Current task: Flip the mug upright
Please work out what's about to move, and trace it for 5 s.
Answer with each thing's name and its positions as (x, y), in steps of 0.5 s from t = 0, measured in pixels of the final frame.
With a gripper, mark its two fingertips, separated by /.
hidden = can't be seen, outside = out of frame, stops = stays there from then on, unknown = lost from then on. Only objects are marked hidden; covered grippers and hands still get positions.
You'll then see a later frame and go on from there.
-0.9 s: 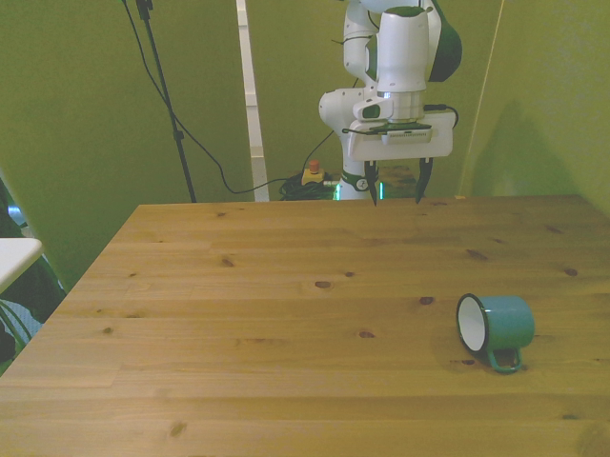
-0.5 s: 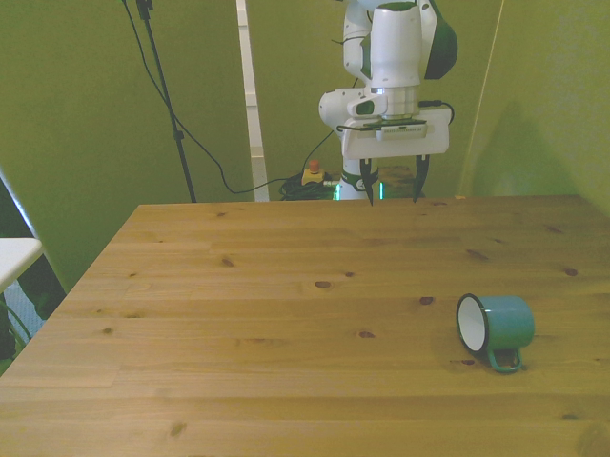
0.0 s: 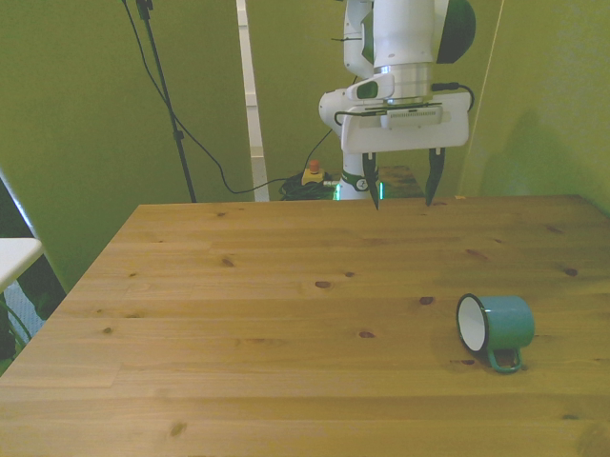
gripper: (379, 204)/(426, 201) (400, 240)/(452, 237) (426, 277)/(478, 262) (447, 295)/(494, 267) (457, 309)/(499, 274) (485, 311)/(518, 269) (505, 308)/(533, 264) (508, 308)/(536, 263) (505, 309)/(526, 277) (502, 304)/(511, 291) (510, 294)/(510, 294)

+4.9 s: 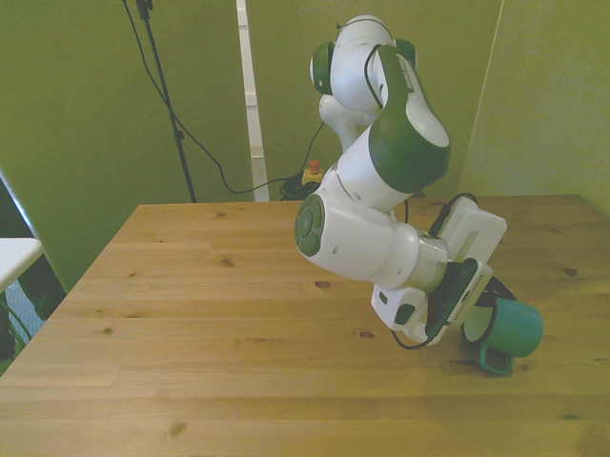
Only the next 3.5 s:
teal enamel mug: (501, 329) (496, 304) (484, 284) (471, 274) (456, 281) (454, 290) (459, 292) (460, 292)
gripper: (507, 296)/(508, 296) (516, 275)/(516, 275) (503, 265)/(503, 265) (493, 260)/(493, 260) (476, 272)/(476, 272) (475, 283)/(475, 283) (481, 285)/(481, 285) (472, 282)/(489, 279)

